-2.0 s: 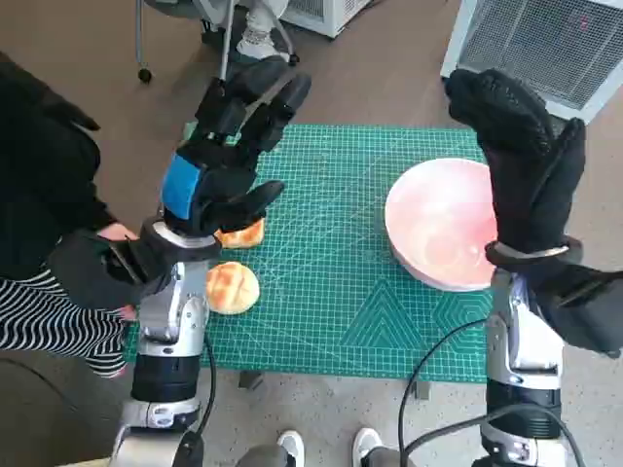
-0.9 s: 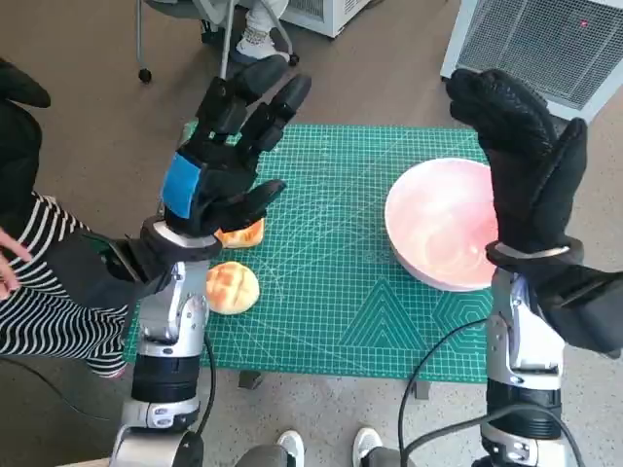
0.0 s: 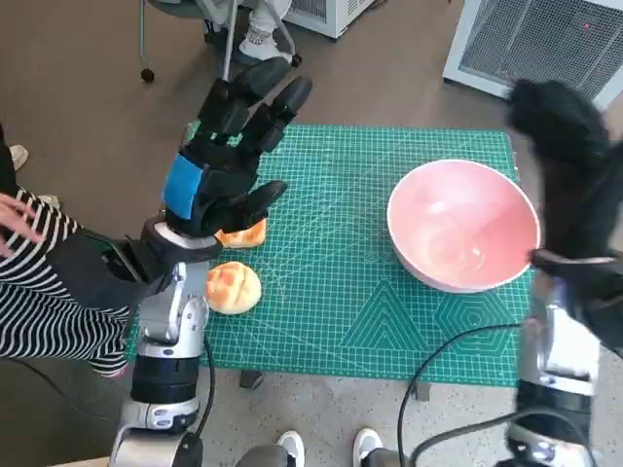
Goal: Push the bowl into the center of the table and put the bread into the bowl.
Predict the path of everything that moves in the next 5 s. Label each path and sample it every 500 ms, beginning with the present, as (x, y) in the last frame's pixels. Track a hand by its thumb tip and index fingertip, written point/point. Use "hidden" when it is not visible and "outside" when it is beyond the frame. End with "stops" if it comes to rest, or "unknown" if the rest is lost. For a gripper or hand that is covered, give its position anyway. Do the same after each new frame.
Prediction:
pink bowl: (459, 225) (459, 225) (459, 225) (458, 224) (431, 223) (397, 221) (377, 220) (368, 219) stops
left robot hand: (284, 185)/(308, 81) (281, 188)/(305, 83) (273, 190)/(295, 87) (267, 191)/(288, 87) (260, 196)/(279, 92) (248, 200)/(265, 98) (244, 204)/(259, 104) (246, 205)/(259, 103) (260, 200)/(277, 94) (275, 194)/(294, 85) (285, 190)/(307, 75)
right robot hand: (621, 142)/(519, 87) outside outside (596, 181)/(549, 169) (568, 170)/(522, 160) (535, 155)/(489, 146) (514, 147)/(468, 139) (512, 143)/(459, 131) (523, 142)/(450, 116) (534, 141)/(440, 101) (522, 146)/(418, 106)
human hand: (32, 213)/(40, 239) (45, 210)/(53, 239) outside outside outside outside outside outside outside outside outside

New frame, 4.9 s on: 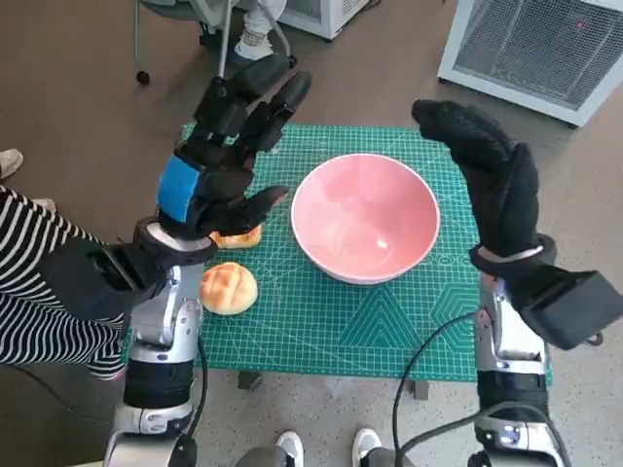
long bread loaf: (227, 228) (227, 228) (227, 228) (227, 228) (227, 228) (227, 228) (227, 228) (227, 228) hidden hidden (257, 169)
left robot hand: (285, 190)/(307, 76) (285, 190)/(310, 69) (262, 193)/(276, 67) (225, 203)/(246, 88) (209, 214)/(234, 113) (224, 228)/(251, 144) (231, 242)/(258, 173) (231, 255)/(254, 195) (232, 248)/(255, 199) (238, 219)/(272, 175) (245, 190)/(289, 150)
right robot hand: (523, 147)/(419, 106) (518, 144)/(415, 104) (515, 143)/(414, 104) (519, 142)/(419, 103) (523, 142)/(422, 102) (526, 143)/(425, 102) (527, 147)/(427, 106) (528, 149)/(427, 108) (529, 149)/(428, 109) (532, 149)/(429, 108) (535, 149)/(431, 108)

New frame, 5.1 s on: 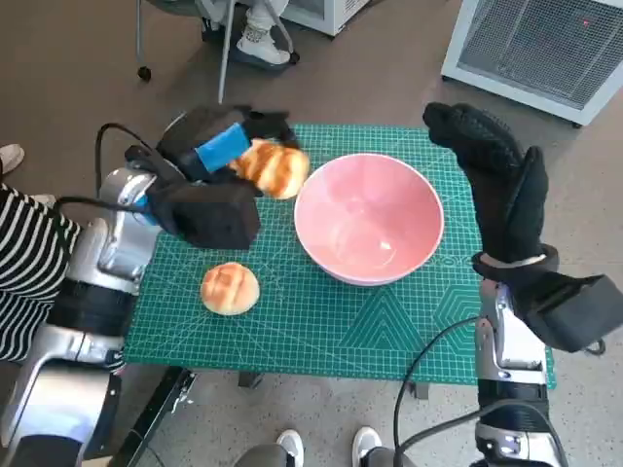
long bread loaf: (264, 165) (345, 195) (368, 215) (365, 227) (369, 233) (375, 235) (373, 238) (364, 242) stops
left robot hand: (259, 192)/(297, 147) (327, 216)/(380, 177) (350, 233)/(404, 202) (347, 241)/(400, 217) (346, 238)/(408, 192) (287, 238)/(344, 161) (232, 259)/(282, 172) (204, 291)/(254, 211) (203, 312)/(254, 238) (226, 320)/(271, 256) (231, 317)/(274, 265)
right robot hand: (535, 150)/(431, 109) (534, 156)/(431, 115) (538, 158)/(434, 117) (538, 159)/(435, 118) (538, 160)/(434, 119) (537, 162)/(433, 121) (533, 164)/(431, 123) (529, 165)/(427, 125) (534, 163)/(429, 125) (537, 171)/(433, 131) (542, 170)/(436, 130)

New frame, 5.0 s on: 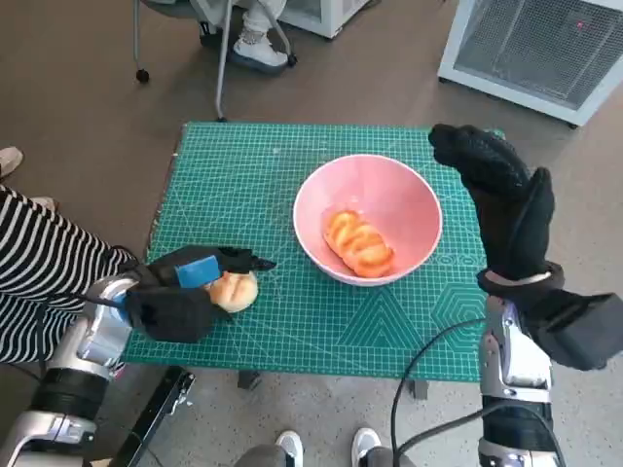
round bread bun: (230, 288) (228, 267) (257, 228) (330, 191) (373, 191) (385, 208) (385, 211) (385, 209) (378, 206) (384, 217) (384, 216)
left robot hand: (231, 317)/(274, 265) (233, 294)/(266, 262) (263, 257)/(293, 227) (334, 222)/(370, 197) (376, 222)/(412, 201) (383, 236)/(425, 212) (371, 228)/(418, 177) (351, 200)/(383, 102) (293, 182)/(300, 64) (266, 190)/(282, 84) (264, 194)/(288, 91)
right robot hand: (542, 170)/(436, 130) (544, 174)/(439, 133) (545, 173)/(440, 133) (547, 174)/(443, 134) (553, 175)/(448, 134) (557, 176)/(452, 133) (564, 175)/(454, 130) (573, 172)/(455, 123) (592, 164)/(467, 109) (596, 157)/(470, 99) (602, 154)/(475, 93)

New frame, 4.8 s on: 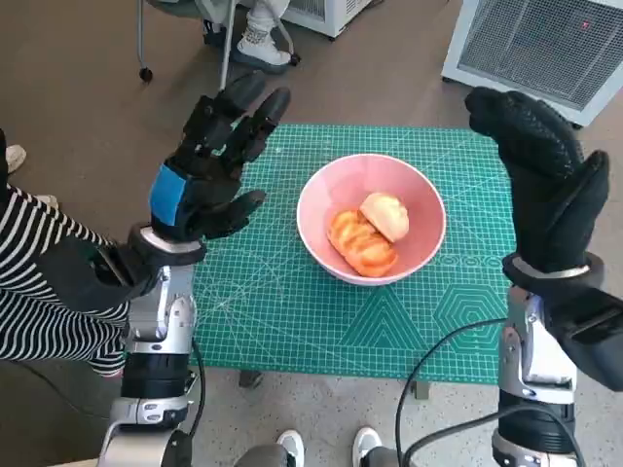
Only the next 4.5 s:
left robot hand: (263, 195)/(286, 91) (267, 192)/(292, 90) (273, 190)/(299, 87) (279, 188)/(305, 85) (283, 186)/(306, 83) (284, 185)/(306, 82) (286, 185)/(305, 81) (289, 185)/(301, 80) (294, 184)/(296, 77) (297, 183)/(294, 75)
right robot hand: (601, 154)/(474, 94) (604, 155)/(477, 92) (601, 151)/(477, 91) (598, 148)/(476, 91) (598, 147)/(476, 91) (591, 148)/(472, 95) (587, 147)/(470, 97) (585, 147)/(469, 99) stops

